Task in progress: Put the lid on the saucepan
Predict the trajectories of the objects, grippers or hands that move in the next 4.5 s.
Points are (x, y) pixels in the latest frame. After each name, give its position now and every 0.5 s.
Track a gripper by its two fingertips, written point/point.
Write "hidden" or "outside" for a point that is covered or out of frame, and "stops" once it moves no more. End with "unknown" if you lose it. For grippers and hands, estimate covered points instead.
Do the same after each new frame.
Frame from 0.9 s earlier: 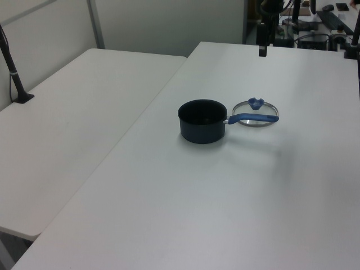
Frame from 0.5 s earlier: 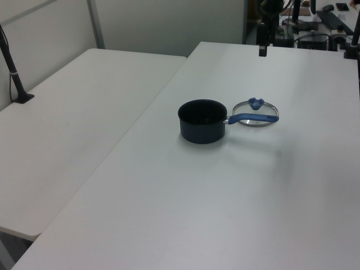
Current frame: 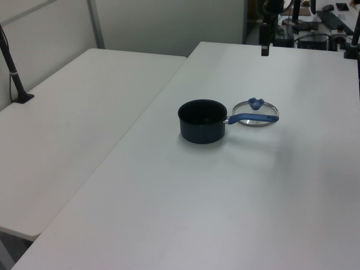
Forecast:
glass lid with blue knob: (255, 112) (255, 112) (255, 112) (255, 112) (255, 111) (239, 84) (213, 86) (201, 102) (200, 106) (201, 111)
gripper: (271, 43)/(265, 55) (270, 59)/(270, 71) (262, 84)/(262, 96) (259, 99)/(257, 111) (257, 102)/(256, 110) (243, 74)/(240, 81) (217, 78)/(213, 86) (205, 93)/(201, 101) (205, 96)/(201, 105) (206, 95)/(201, 107)

